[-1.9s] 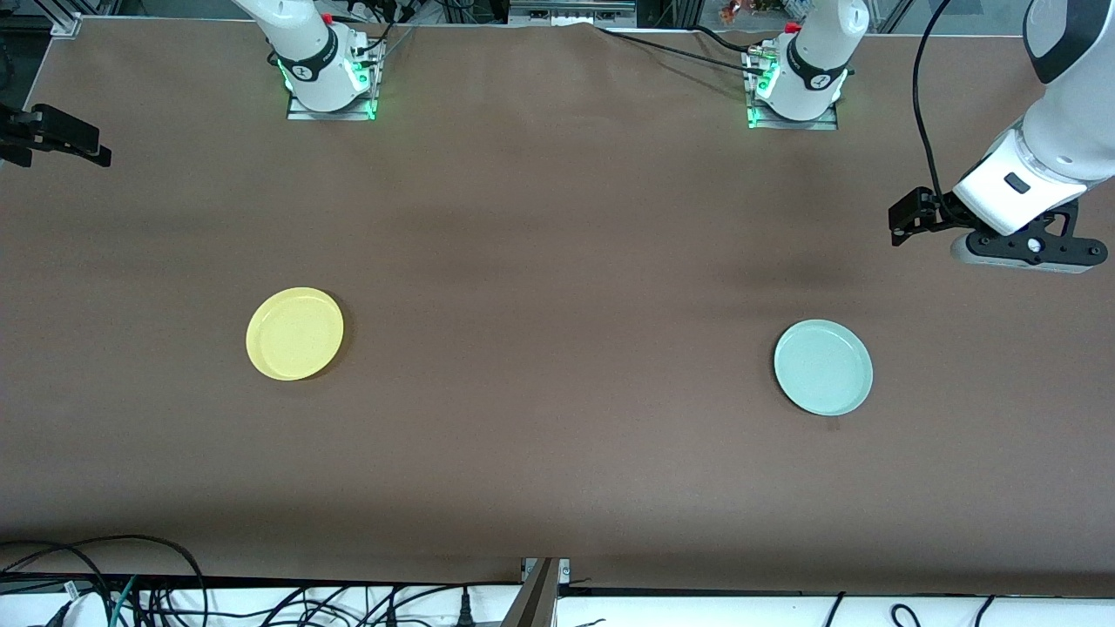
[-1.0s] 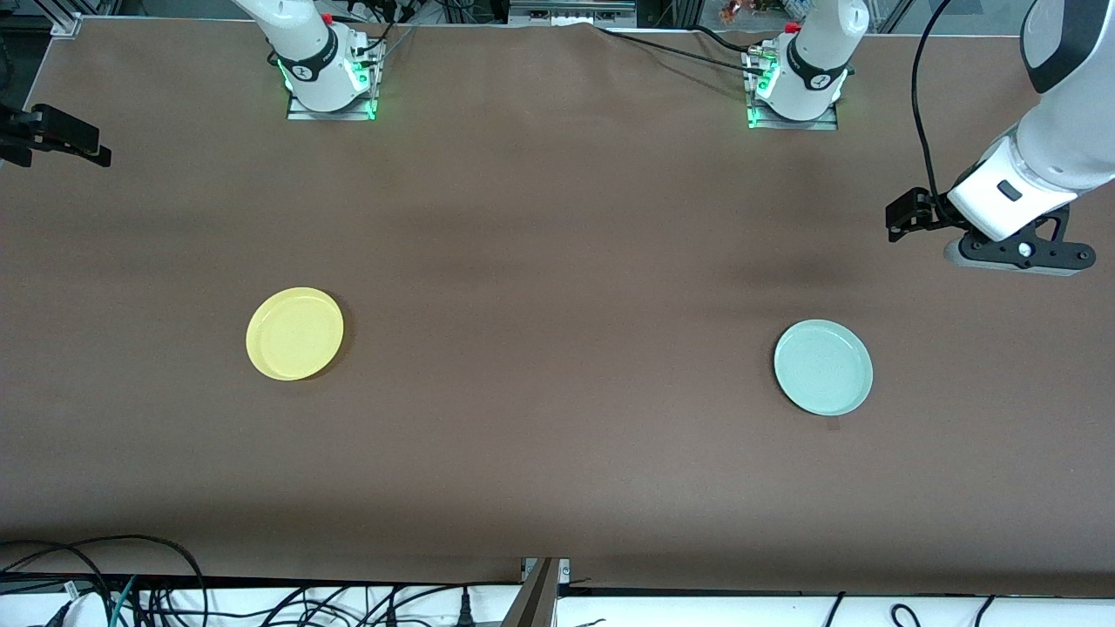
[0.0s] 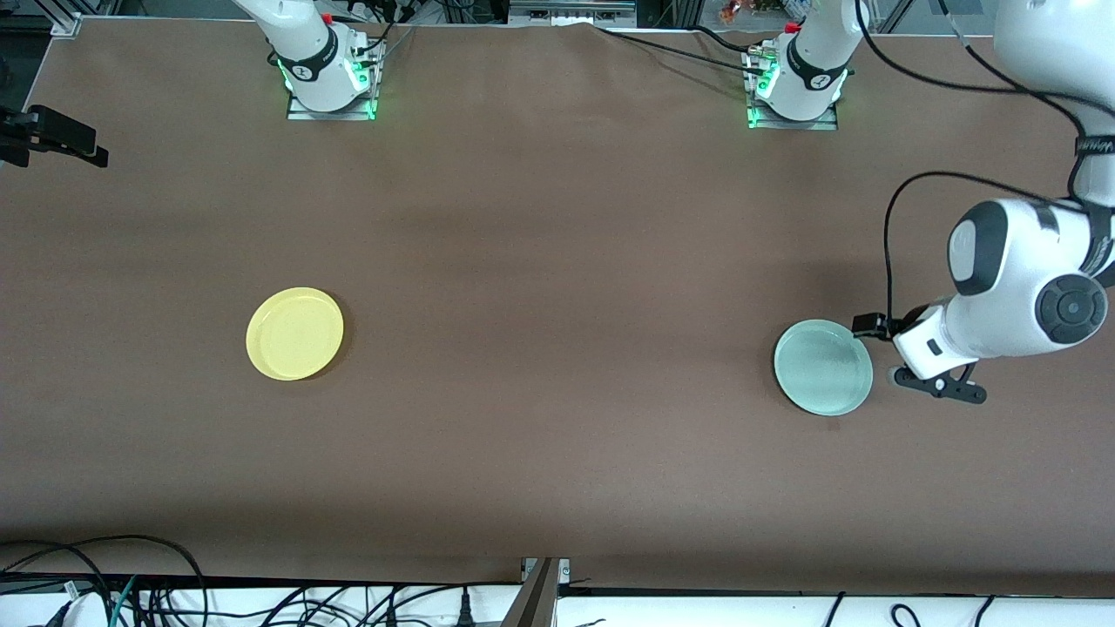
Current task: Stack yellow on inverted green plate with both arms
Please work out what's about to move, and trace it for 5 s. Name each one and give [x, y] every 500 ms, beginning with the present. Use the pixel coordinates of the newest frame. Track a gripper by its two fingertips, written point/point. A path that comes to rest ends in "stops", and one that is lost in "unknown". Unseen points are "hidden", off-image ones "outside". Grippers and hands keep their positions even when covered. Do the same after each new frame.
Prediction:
pale green plate: [822, 367] [822, 367] [822, 367] [817, 355] [802, 322] [751, 304] [719, 298] [686, 296] [665, 289] [644, 282] [624, 291]
robot's left gripper: [856, 333]/[908, 346] [847, 370]/[890, 389] [846, 377]/[874, 390] [859, 371]/[861, 372] [850, 346]/[851, 347] [800, 332]/[801, 333] [748, 311]/[749, 312] [694, 294]/[695, 294] [671, 270]/[672, 270] [647, 272]/[651, 270] [592, 283]/[627, 282]
robot's right gripper: [29, 159]/[102, 160] [37, 173]/[108, 174] [76, 223]/[141, 224] [146, 287]/[199, 289] [190, 313]/[236, 316] [219, 324]/[259, 324] [227, 328]/[263, 327] [249, 328]/[256, 328] [251, 331]/[252, 331] [237, 331]/[238, 331] [252, 325]/[252, 325]

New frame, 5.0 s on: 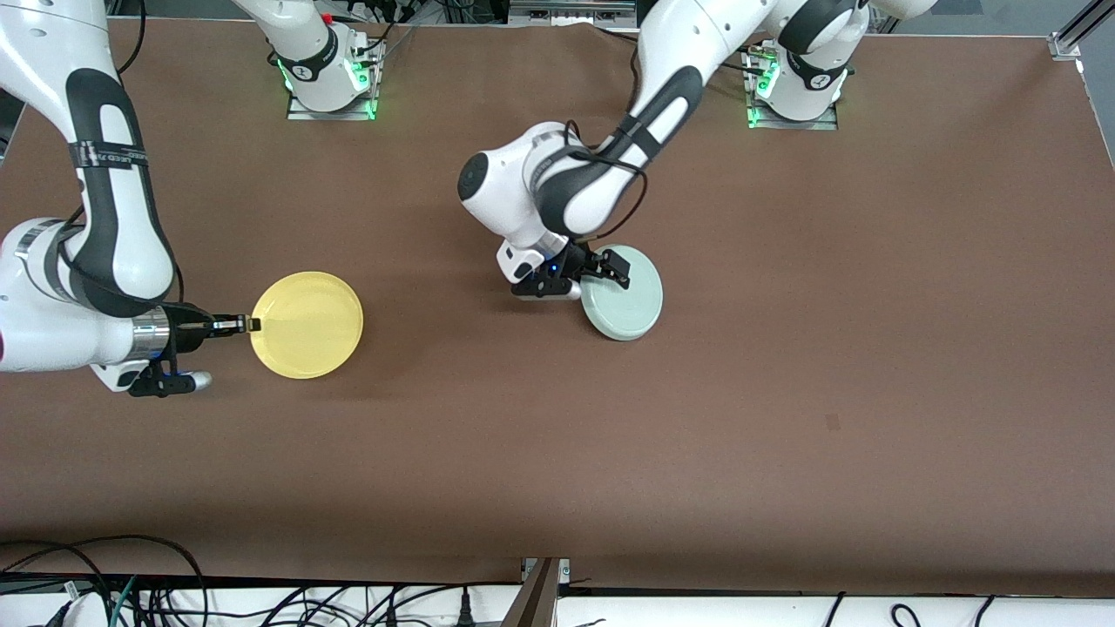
yellow plate: [307, 324] [361, 326] [428, 335] [512, 338] [569, 336] [596, 326] [615, 310] stops
robot's left gripper: [586, 284]/[625, 283] [575, 311]/[625, 307] [698, 350]/[757, 340] [832, 300]/[905, 294] [899, 258]/[973, 266] [875, 233]/[943, 242] [871, 230]/[939, 239] [871, 224]/[938, 233] [882, 253]/[951, 263] [890, 258]/[959, 268] [890, 253]/[961, 264]
robot's right gripper: [255, 325]/[255, 325] [303, 324]/[303, 324] [377, 331]/[378, 331] [465, 326]/[466, 327] [527, 321]/[527, 321] [557, 307]/[557, 307] [572, 292]/[573, 292] [575, 289]/[575, 289] [577, 286]/[578, 286] [568, 286]/[585, 291] [493, 299]/[538, 310]

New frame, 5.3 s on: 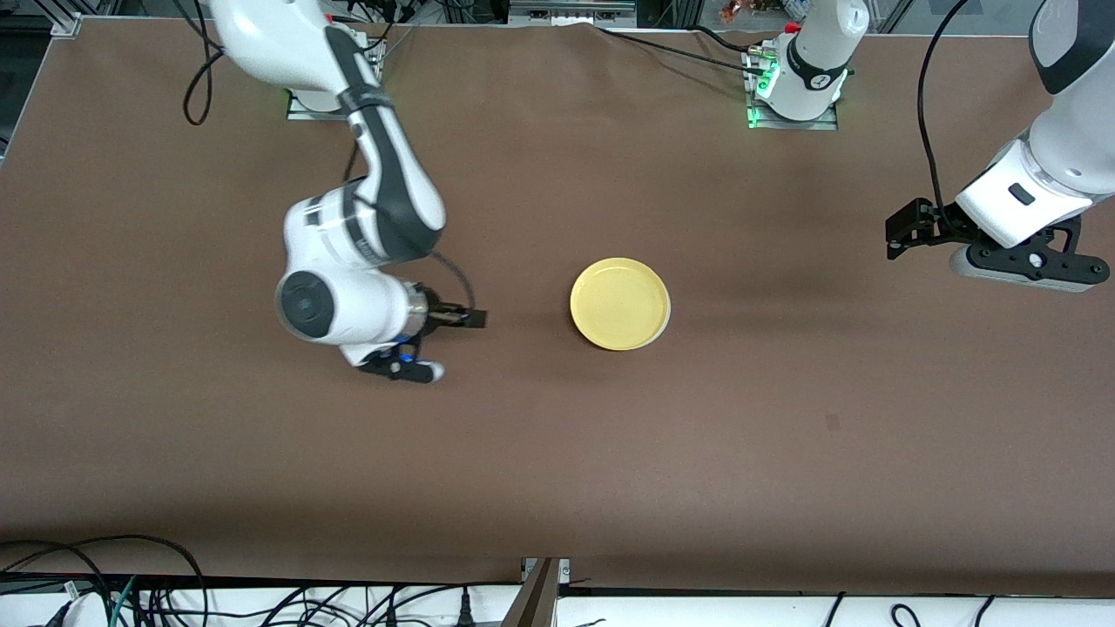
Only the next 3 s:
robot's right gripper: [430, 310]/[477, 318] [320, 318]/[371, 319] [230, 307]/[287, 304] [130, 273]/[196, 269] [38, 183]/[110, 179] [51, 174]/[128, 170] [48, 175]/[123, 172]

